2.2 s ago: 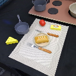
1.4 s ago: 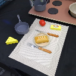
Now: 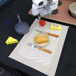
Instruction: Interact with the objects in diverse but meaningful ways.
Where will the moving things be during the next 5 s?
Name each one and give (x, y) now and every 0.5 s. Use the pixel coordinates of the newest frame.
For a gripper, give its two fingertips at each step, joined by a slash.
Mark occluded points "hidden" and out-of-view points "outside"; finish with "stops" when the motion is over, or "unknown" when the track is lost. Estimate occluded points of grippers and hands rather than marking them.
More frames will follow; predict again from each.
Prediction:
red toy tomato: (42, 23) (43, 23) (43, 23) (44, 23) (45, 22) (47, 21) (42, 26) (33, 35) (25, 43) (21, 49) (21, 51)
gripper: (41, 18)/(49, 15) (40, 21)/(48, 18) (39, 24)/(47, 21) (41, 25)/(46, 23) (43, 24)/(48, 22) (44, 22)/(50, 20) (39, 28)/(46, 26) (31, 36)/(38, 34) (21, 45)/(29, 44) (18, 51)/(25, 51) (18, 53)/(26, 52)

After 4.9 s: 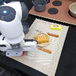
gripper: (17, 52)/(25, 52) (18, 50)/(31, 48) (30, 41)/(42, 36) (40, 32)/(51, 27) (48, 24)/(57, 18) (52, 23)/(58, 17) (56, 25)/(61, 19) (57, 28)/(61, 21) (56, 29)/(60, 22) (55, 31)/(59, 24) (55, 31)/(59, 25)

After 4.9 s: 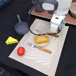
yellow butter box: (56, 28) (55, 28) (54, 29) (53, 29) (54, 26) (58, 18) (55, 12) (49, 17) (45, 18) (42, 18) (39, 17)
gripper: (55, 31)/(59, 25) (56, 31)/(58, 26) (56, 30)/(57, 27) (55, 30)/(55, 28) (57, 28)/(58, 25) (61, 19)/(61, 16) (58, 12)/(58, 9) (51, 17)/(52, 14) (47, 21)/(48, 18) (44, 19)/(45, 16) (41, 18)/(42, 16)

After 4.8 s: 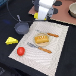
yellow butter box: (40, 17) (37, 16) (37, 15) (38, 14) (37, 14) (34, 15) (34, 19) (34, 21) stops
gripper: (42, 18)/(44, 16) (39, 18)/(40, 15) (39, 15)/(40, 13) (40, 15)/(41, 12) (38, 15)/(39, 13) (36, 16)/(37, 14) (35, 17)/(35, 15) (35, 19)/(36, 14) (35, 15)/(37, 10) (32, 16)/(34, 10) (27, 21)/(29, 14)

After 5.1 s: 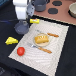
yellow cheese wedge: (12, 41) (12, 41) (12, 41) (12, 41) (12, 41) (11, 41) (11, 42) (11, 41) (14, 36) (17, 30) (20, 25)
gripper: (26, 22)/(28, 16) (18, 29)/(21, 21) (10, 36)/(15, 27) (7, 41)/(12, 32) (8, 43)/(13, 34) (9, 44)/(14, 36) (9, 46)/(13, 38) (9, 44)/(12, 40) (9, 42)/(11, 37) (15, 32)/(16, 28) (21, 27)/(21, 24)

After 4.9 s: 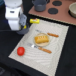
yellow cheese wedge: (20, 26) (21, 24) (21, 22) (21, 22) (22, 24) (21, 27) stops
gripper: (20, 28)/(20, 24) (22, 24)/(22, 20) (21, 23)/(21, 20) (22, 23)/(22, 20) (22, 23)/(22, 20) (22, 25)/(22, 19) (24, 23)/(24, 16) (30, 20)/(30, 14) (28, 26)/(30, 19) (24, 28)/(27, 21) (20, 31)/(25, 24)

